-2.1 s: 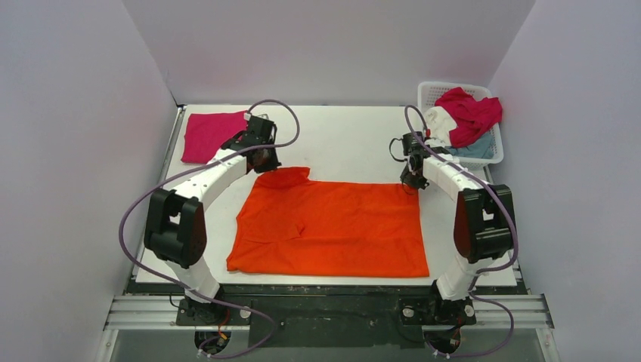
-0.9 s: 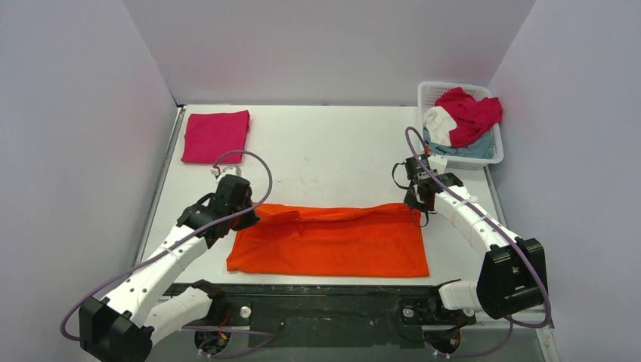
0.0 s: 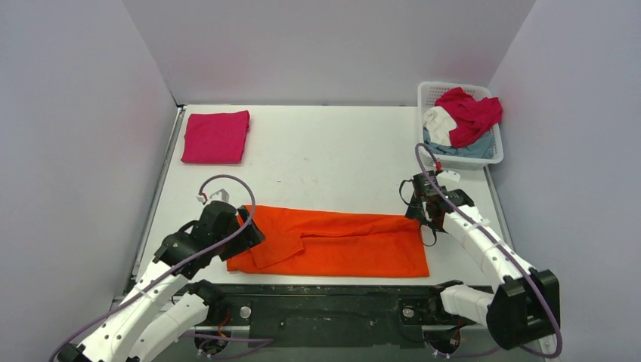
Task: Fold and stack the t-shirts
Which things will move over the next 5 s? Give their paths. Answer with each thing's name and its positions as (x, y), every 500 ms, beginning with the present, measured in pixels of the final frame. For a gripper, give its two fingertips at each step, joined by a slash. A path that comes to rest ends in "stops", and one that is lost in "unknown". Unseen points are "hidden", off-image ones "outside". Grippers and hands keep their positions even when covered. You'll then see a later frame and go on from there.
orange t-shirt: (327, 243) (327, 243) (325, 243) (319, 241) (323, 231) (329, 217) (327, 208) stops
robot's left gripper: (242, 248)/(265, 237) (266, 235)/(289, 225) (261, 239)/(281, 226) (254, 238)/(275, 224) (265, 211)/(285, 198) (296, 154)/(316, 146) (342, 135)/(356, 124) (327, 119)/(339, 106) (335, 90)/(351, 82) (293, 192)/(318, 187) (287, 276)/(309, 272)
robot's right gripper: (416, 216)/(438, 223) (381, 202)/(402, 206) (383, 219)/(402, 222) (397, 226)/(418, 232) (371, 227)/(389, 231) (374, 246)/(394, 249) (336, 271)/(355, 264) (302, 257)/(320, 249) (332, 248)/(351, 243) (345, 257)/(359, 256) (347, 267)/(361, 266)

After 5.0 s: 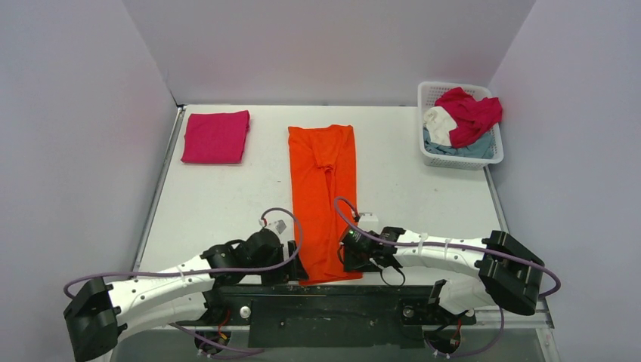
orange t-shirt: (325, 204) (325, 204) (326, 205) (327, 207) (327, 192) (327, 184) stops
robot's left gripper: (288, 280)/(309, 276) (292, 283)/(307, 280) (303, 275)/(303, 275) (302, 282)/(302, 282) (305, 245)/(305, 245) (303, 202)/(303, 202) (304, 188)/(304, 188) (303, 184)/(305, 183) (285, 170)/(305, 161) (265, 211)/(287, 201) (270, 223)/(291, 212)
robot's right gripper: (347, 267)/(360, 266) (347, 267)/(355, 267) (351, 269)/(352, 269) (355, 276)/(355, 276) (353, 247)/(353, 247) (352, 201)/(352, 201) (350, 188)/(350, 188) (350, 182)/(353, 183) (351, 170)/(375, 175) (319, 189)/(342, 187) (328, 167)/(351, 167)

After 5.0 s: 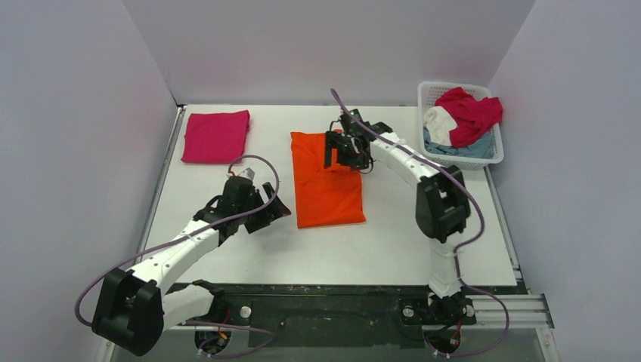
orange t-shirt: (327, 179) (327, 179) (327, 179) (327, 179) (328, 181) (324, 194) (321, 210) (317, 215) (316, 206) stops
robot's left gripper: (269, 223)/(290, 212) (283, 233)/(302, 224) (294, 226)/(304, 221) (300, 225)/(302, 223) (298, 227)/(298, 227) (296, 230)/(296, 230) (287, 240)/(287, 240) (276, 237)/(276, 237) (276, 200)/(276, 200) (277, 187)/(277, 187) (281, 187)/(281, 187)
robot's right gripper: (325, 165)/(347, 165) (360, 216)/(378, 220) (357, 213)/(366, 216) (355, 214)/(357, 215) (356, 221)/(360, 223) (356, 230)/(356, 230) (359, 249)/(359, 249) (355, 238)/(355, 238) (351, 205)/(351, 205) (350, 193)/(350, 193) (350, 193)/(350, 193)

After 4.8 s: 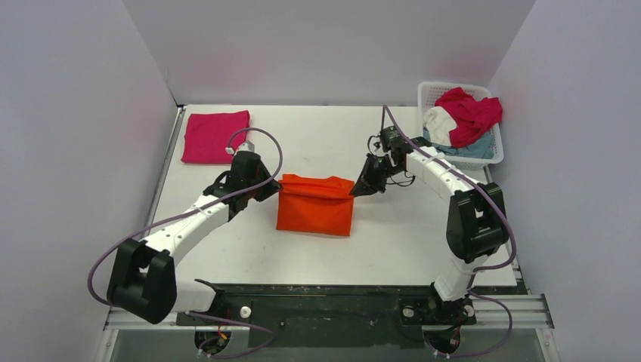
robot's left gripper: (280, 186)/(280, 186) (283, 184)/(283, 184) (272, 174)/(291, 164) (286, 179)/(306, 170) (288, 182)/(307, 172) (284, 181)/(305, 171) (293, 179)/(314, 173) (289, 212)/(309, 203) (281, 215)/(302, 206) (266, 188)/(288, 179) (269, 198)/(291, 191)
robot's right gripper: (351, 194)/(351, 194) (350, 187)/(350, 187) (348, 169)/(363, 176) (321, 180)/(337, 185) (325, 169)/(340, 176) (327, 167)/(342, 173) (324, 174)/(339, 180) (326, 198)/(335, 204) (345, 199)/(359, 207) (362, 185)/(384, 193) (389, 195)/(414, 207)

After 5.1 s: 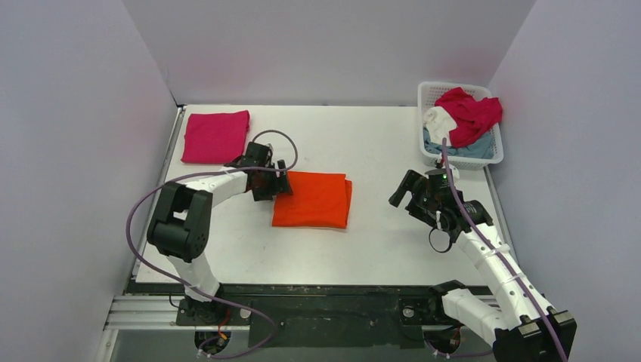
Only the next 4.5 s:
orange t-shirt: (311, 200) (315, 200) (297, 181) (247, 137) (231, 111) (232, 114) (224, 123) (217, 127) stops
robot's left gripper: (272, 198)/(292, 192) (293, 197)/(294, 196) (277, 174)/(278, 174) (231, 120)/(231, 120) (218, 85)/(218, 85) (218, 97)/(218, 97) (204, 110)/(205, 110) (186, 108)/(209, 110) (175, 102)/(201, 94) (247, 185)/(271, 178)
robot's right gripper: (391, 197)/(416, 209) (394, 202)/(420, 212) (399, 202)/(426, 211) (402, 199)/(429, 207) (404, 201)/(431, 209) (404, 201)/(431, 209) (405, 202)/(433, 211) (407, 205)/(435, 213) (410, 199)/(439, 209) (414, 199)/(441, 212)

